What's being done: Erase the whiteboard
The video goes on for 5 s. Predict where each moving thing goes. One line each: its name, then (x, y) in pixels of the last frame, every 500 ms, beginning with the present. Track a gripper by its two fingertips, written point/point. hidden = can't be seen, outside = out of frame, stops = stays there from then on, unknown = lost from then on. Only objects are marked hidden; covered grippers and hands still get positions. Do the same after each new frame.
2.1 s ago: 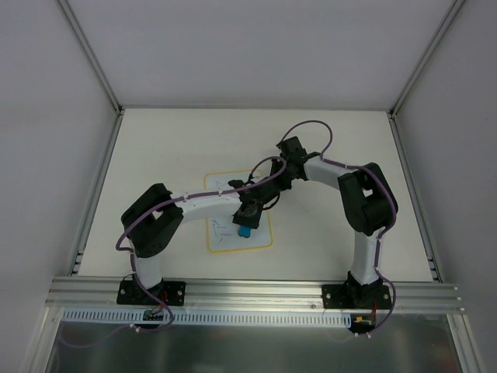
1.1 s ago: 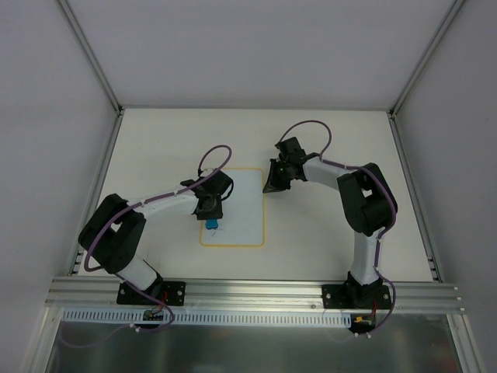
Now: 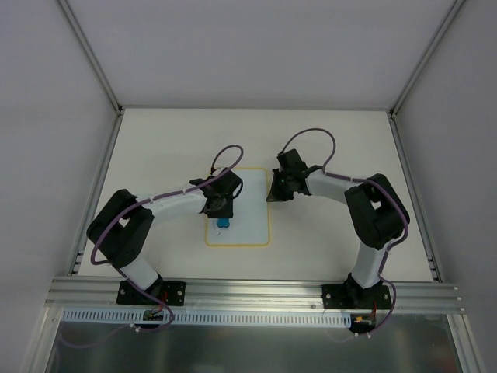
blue eraser: (223, 218) (213, 212) (215, 218) (227, 232) (211, 232) (217, 238) (220, 238) (205, 236) (208, 227) (213, 207) (215, 183)
robot's left gripper: (220, 215)/(227, 215) (210, 209)/(216, 208) (212, 218)/(218, 218) (225, 230)/(232, 231) (208, 231)/(214, 230) (218, 236)/(224, 237) (219, 234)/(226, 234) (201, 234)/(207, 233) (208, 225)/(215, 225) (211, 204)/(218, 204) (213, 179)/(218, 178)

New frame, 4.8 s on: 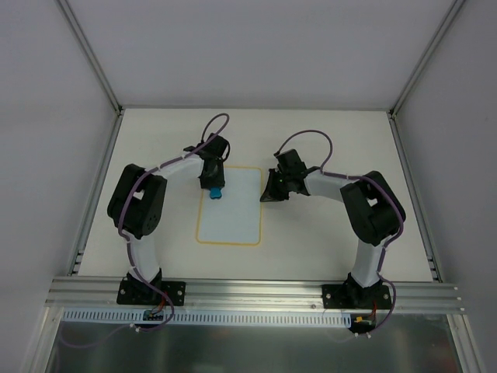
blue eraser: (214, 190) (216, 173) (225, 173) (228, 180) (212, 172) (199, 200) (198, 221) (208, 225) (206, 225) (201, 224) (206, 225)
robot's left gripper: (213, 188)/(219, 187) (214, 171)/(220, 171) (225, 173)/(231, 173) (226, 179)/(232, 180) (206, 168)/(212, 168) (199, 198)/(205, 197) (196, 223)/(203, 222) (213, 222)/(220, 222) (199, 222)/(206, 221) (191, 221)/(197, 219) (185, 220)/(191, 218)

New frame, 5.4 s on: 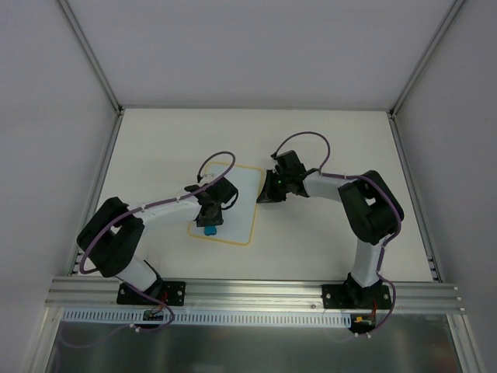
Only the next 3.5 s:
blue eraser: (210, 226) (218, 222) (184, 207) (173, 203) (169, 202) stops
robot's left gripper: (208, 223)/(215, 223) (220, 222)/(227, 222) (179, 201)/(185, 199) (166, 202)/(172, 199) (154, 198)/(177, 186) (125, 183)/(155, 175) (93, 204)/(127, 196) (92, 210)/(125, 202)
robot's right gripper: (258, 201)/(258, 201) (259, 201)/(259, 201) (265, 202)/(283, 205) (285, 206)/(308, 206) (315, 195)/(342, 195) (366, 184)/(402, 186) (397, 199)/(436, 204) (398, 201)/(437, 206)

